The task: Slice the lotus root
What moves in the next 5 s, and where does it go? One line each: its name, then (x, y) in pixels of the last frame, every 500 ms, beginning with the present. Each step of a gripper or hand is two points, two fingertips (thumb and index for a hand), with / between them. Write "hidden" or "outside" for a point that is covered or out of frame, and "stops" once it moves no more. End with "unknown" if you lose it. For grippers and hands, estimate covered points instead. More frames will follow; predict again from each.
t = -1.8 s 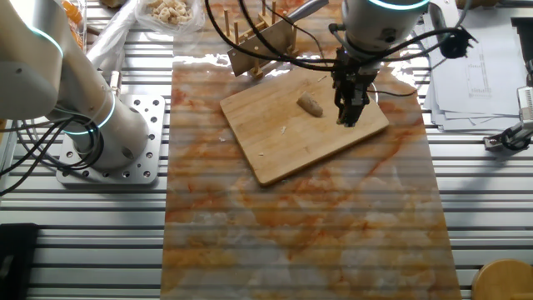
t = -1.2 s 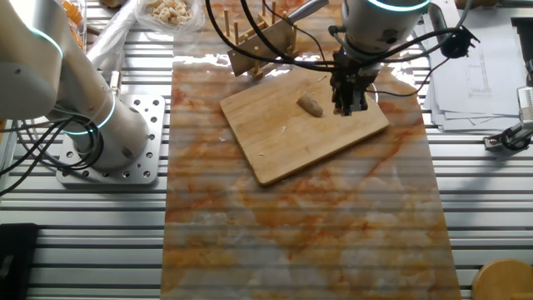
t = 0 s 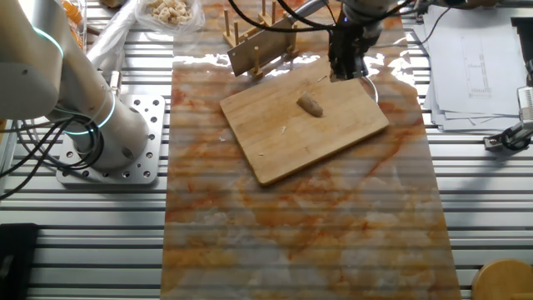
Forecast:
steel cleaver: (272, 39) (272, 39) (272, 39) (272, 39) (272, 40) (275, 46) (275, 50) stops
human hand: outside outside outside outside (264, 22)/(251, 29) (268, 26)/(253, 34) (271, 29)/(255, 37) stops
gripper: (335, 79)/(335, 79) (335, 79)/(335, 79) (335, 79)/(335, 79) (319, 46)/(319, 46) (301, 23)/(301, 23) (301, 23)/(301, 23) (301, 21)/(301, 21) (283, 13)/(289, 20) (273, 16)/(280, 23) (272, 25)/(277, 29) (274, 24)/(279, 29)

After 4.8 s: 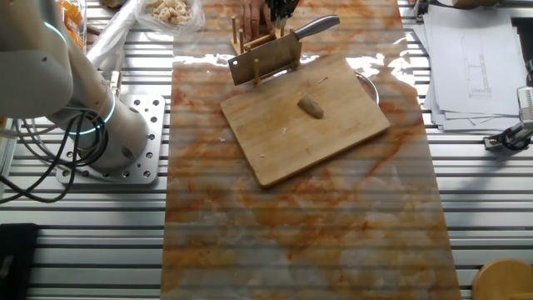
gripper: (274, 24)/(279, 28) (273, 25)/(277, 29) (273, 24)/(277, 29) (272, 29)/(279, 37) (272, 29)/(279, 37) (272, 29)/(279, 37) (272, 29)/(279, 37) (271, 30)/(279, 38) (272, 47)/(281, 55) (272, 51)/(281, 59) (273, 56)/(281, 64)

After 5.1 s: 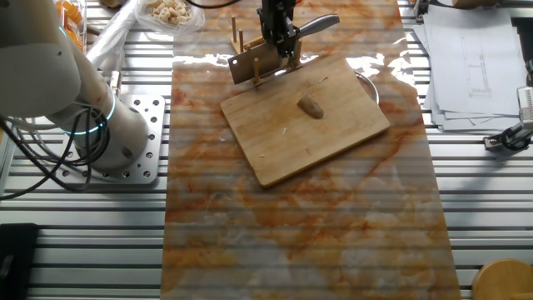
steel cleaver: (276, 50) (276, 50) (277, 51) (277, 51) (277, 52) (278, 46) (283, 41) (303, 40) (314, 57) (310, 77) (304, 87)
wooden peg rack: (266, 47) (266, 47) (266, 47) (266, 48) (266, 49) (266, 49) (266, 49) (261, 41) (247, 20) (243, 12) (243, 12)
human hand: outside outside outside outside outside outside outside (277, 19)/(268, 27) (267, 12)/(257, 19) outside outside
gripper: (273, 57)/(282, 65) (273, 60)/(281, 68) (275, 64)/(279, 68) (275, 64)/(279, 68) (277, 65)/(278, 66) (273, 56)/(273, 57) (278, 51)/(279, 51) (297, 49)/(298, 50) (311, 68)/(311, 69) (304, 92)/(304, 93) (298, 95)/(299, 96)

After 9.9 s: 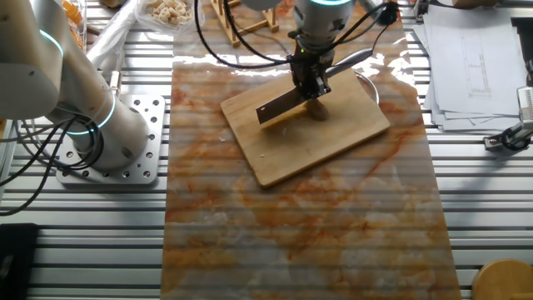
steel cleaver: (306, 92) (312, 93) (314, 92) (316, 90) (318, 88) (320, 93) (322, 93) (318, 91) (316, 93) (317, 94) (316, 98)
brown lotus root: (316, 108) (321, 110) (321, 110) (321, 110) (321, 110) (323, 112) (326, 114) stops
gripper: (303, 100)/(304, 100) (308, 101)/(309, 102) (309, 97)/(310, 98) (312, 97)/(313, 97) (314, 97)/(314, 97) (317, 102)/(317, 103) (317, 104)/(318, 104) (310, 100)/(310, 100) (313, 102)/(313, 102) (313, 101)/(313, 101) (311, 106)/(311, 106)

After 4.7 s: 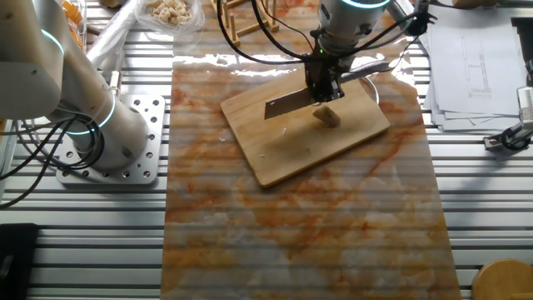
steel cleaver: (317, 93) (316, 99) (315, 101) (315, 102) (315, 103) (316, 103) (317, 103) (327, 100) (332, 98) stops
brown lotus root: (326, 116) (326, 116) (326, 116) (326, 116) (326, 116) (326, 116) (327, 116) (338, 112) stops
gripper: (313, 101)/(313, 101) (311, 109)/(312, 109) (311, 110)/(311, 110) (312, 108)/(313, 108) (312, 109)/(312, 109) (313, 109)/(313, 109) (315, 109)/(315, 110) (324, 107)/(324, 107) stops

